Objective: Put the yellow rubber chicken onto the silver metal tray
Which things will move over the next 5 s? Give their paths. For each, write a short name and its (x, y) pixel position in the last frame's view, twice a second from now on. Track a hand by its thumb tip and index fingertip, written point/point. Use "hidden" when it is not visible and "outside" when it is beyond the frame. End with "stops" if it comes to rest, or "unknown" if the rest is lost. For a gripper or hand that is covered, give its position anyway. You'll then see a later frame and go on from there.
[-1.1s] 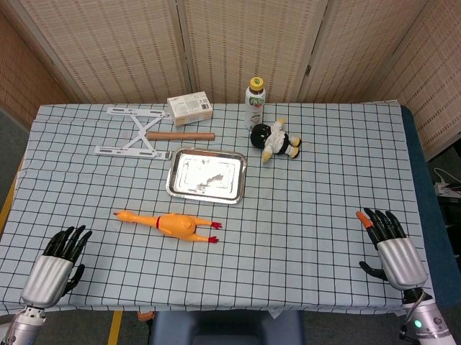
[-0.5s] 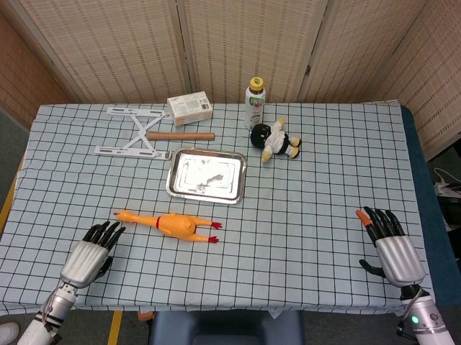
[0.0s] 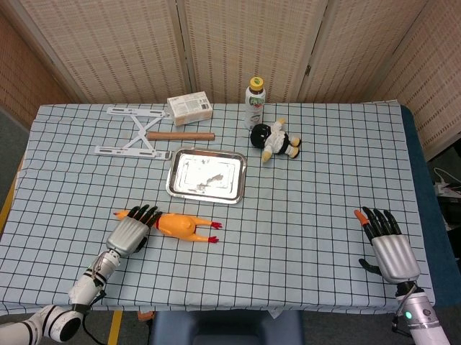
yellow rubber chicken: (172, 226) (173, 226) (183, 231) (194, 236) (195, 241) (197, 242) (199, 242) (199, 243) (199, 245) (196, 242) (202, 223)
left robot hand: (146, 238)/(161, 213) (151, 229)/(160, 215) (161, 232)/(169, 220) (172, 236)/(179, 224) (172, 238)/(181, 226) (175, 240)/(184, 228) (176, 240)/(184, 228) (176, 241)/(185, 229) (176, 243)/(185, 231) (173, 240)/(181, 228) (180, 221)/(187, 211)
right robot hand: (359, 260)/(355, 211) (358, 261)/(353, 213) (311, 267)/(299, 217) (244, 268)/(228, 217) (214, 264)/(199, 222) (214, 263)/(199, 226) (220, 267)/(201, 226) (220, 272)/(200, 226) (219, 271)/(202, 229) (229, 274)/(208, 225) (294, 276)/(283, 226)

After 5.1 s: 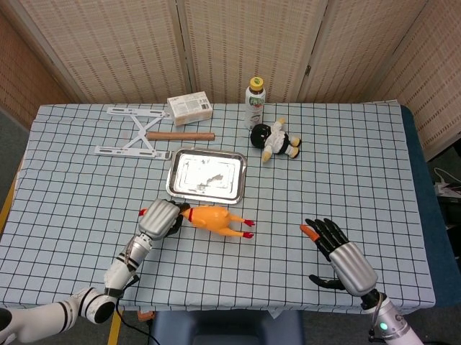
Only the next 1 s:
yellow rubber chicken: (204, 218) (212, 191) (214, 181)
left robot hand: (181, 216)/(189, 206) (191, 192)/(197, 181) (195, 187)/(203, 166)
right robot hand: (310, 277)/(301, 226) (326, 269)/(320, 219) (331, 267)/(324, 217)

